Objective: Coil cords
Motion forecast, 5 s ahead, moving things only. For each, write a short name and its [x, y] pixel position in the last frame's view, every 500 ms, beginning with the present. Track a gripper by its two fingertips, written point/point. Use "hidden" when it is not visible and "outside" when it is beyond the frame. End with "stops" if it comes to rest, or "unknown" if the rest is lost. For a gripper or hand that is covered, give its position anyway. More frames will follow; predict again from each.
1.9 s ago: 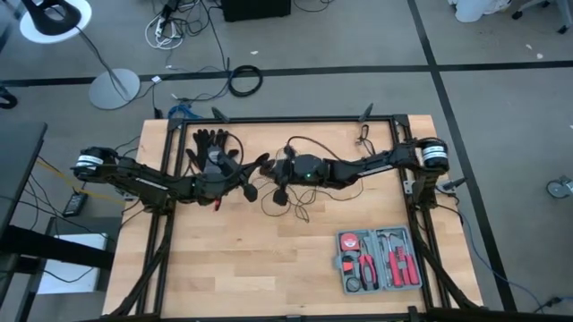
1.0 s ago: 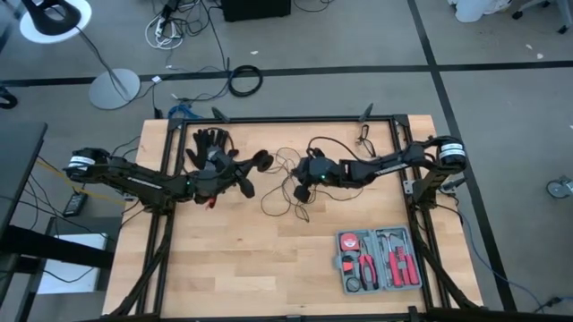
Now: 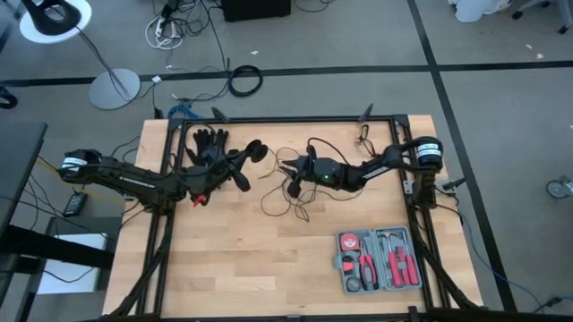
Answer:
black headphones: [249, 154] [249, 155] [252, 156] [256, 163] [257, 167] [258, 170] [258, 171] [258, 169] [258, 168] [252, 165] [247, 164]
robot's left gripper: [248, 150]/[248, 150] [248, 151]/[248, 151] [251, 152]/[251, 152] [256, 162]/[256, 162] [256, 167]/[256, 167] [257, 170]/[257, 170] [260, 168]/[260, 168] [261, 166]/[261, 166] [260, 164]/[260, 164] [251, 159]/[251, 159] [247, 159]/[247, 159]
robot's right gripper: [279, 167]/[281, 163] [275, 168]/[275, 167] [256, 186]/[256, 186] [252, 188]/[252, 188] [256, 189]/[256, 189] [259, 187]/[259, 187] [257, 191]/[257, 191] [260, 192]/[260, 192] [264, 195]/[263, 194] [275, 196]/[275, 195] [293, 183]/[293, 181]

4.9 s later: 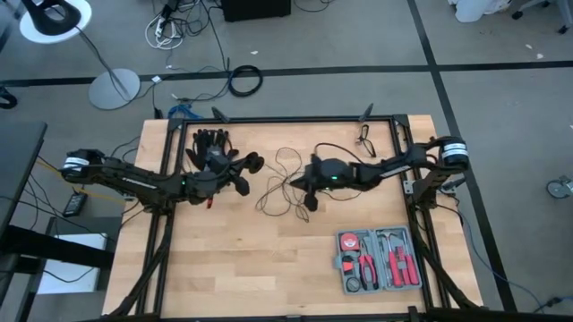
robot's right gripper: [291, 184]/[291, 183] [278, 184]/[279, 178] [271, 172]/[274, 163] [274, 172]/[277, 165] [275, 174]/[275, 174] [256, 184]/[256, 184] [253, 179]/[253, 179] [267, 163]/[267, 163] [280, 174]/[280, 173] [302, 173]/[302, 172] [283, 175]/[285, 170]

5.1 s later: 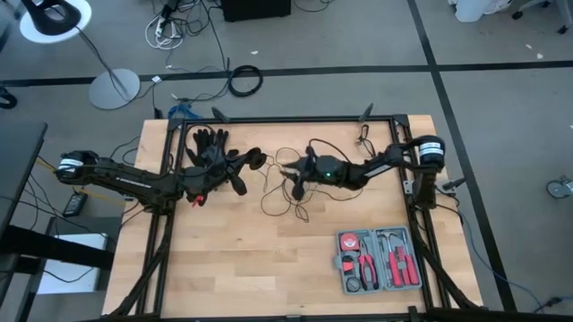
robot's right gripper: [279, 170]/[281, 164] [277, 168]/[279, 164] [312, 176]/[312, 176] [363, 177]/[363, 176] [353, 179]/[355, 175] [299, 165]/[302, 159] [281, 157]/[285, 151] [280, 159]/[283, 153] [282, 156]/[282, 156] [272, 181]/[272, 181] [259, 191]/[259, 191]

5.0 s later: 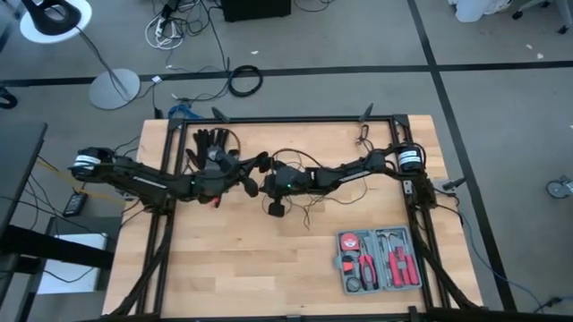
robot's right gripper: [259, 191]/[259, 191] [258, 188]/[258, 188] [264, 180]/[264, 180] [264, 189]/[264, 189] [276, 195]/[276, 195] [294, 186]/[294, 185] [295, 186]/[296, 182] [288, 169]/[290, 164] [288, 167]/[290, 163] [284, 165]/[286, 162] [280, 166]/[280, 166]

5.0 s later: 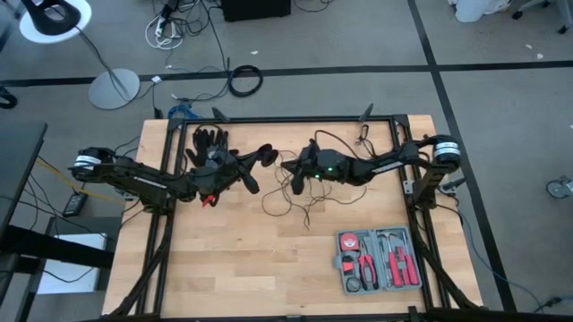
black headphones: [260, 158] [257, 161] [257, 165] [258, 167] [258, 171] [259, 173] [252, 166] [252, 167] [253, 168] stops
robot's left gripper: [259, 151]/[259, 151] [256, 155]/[256, 155] [257, 156]/[257, 156] [260, 162]/[260, 162] [258, 167]/[258, 167] [259, 167]/[259, 167] [253, 161]/[253, 161] [253, 162]/[253, 162] [254, 163]/[254, 163] stops
robot's right gripper: [280, 166]/[280, 166] [256, 180]/[256, 180] [260, 181]/[260, 181] [256, 180]/[256, 180] [263, 173]/[263, 173] [279, 167]/[279, 167] [291, 175]/[292, 174] [305, 174]/[305, 174] [288, 179]/[288, 177] [276, 174]/[277, 171] [275, 174]/[276, 170]

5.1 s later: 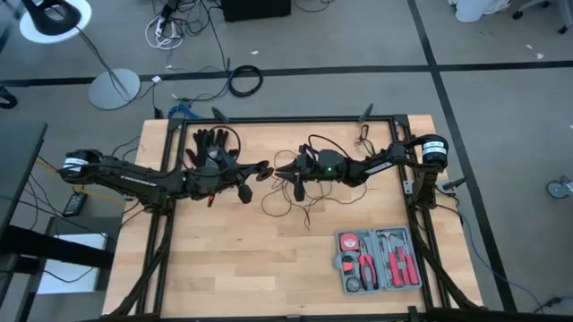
robot's right gripper: [275, 175]/[275, 171] [272, 175]/[272, 173] [272, 172]/[272, 172] [272, 169]/[272, 169] [271, 168]/[271, 167] [287, 165]/[287, 164] [294, 179]/[294, 177] [271, 188]/[271, 183] [270, 184]/[270, 183] [266, 170]/[267, 170] [270, 170]/[270, 170]

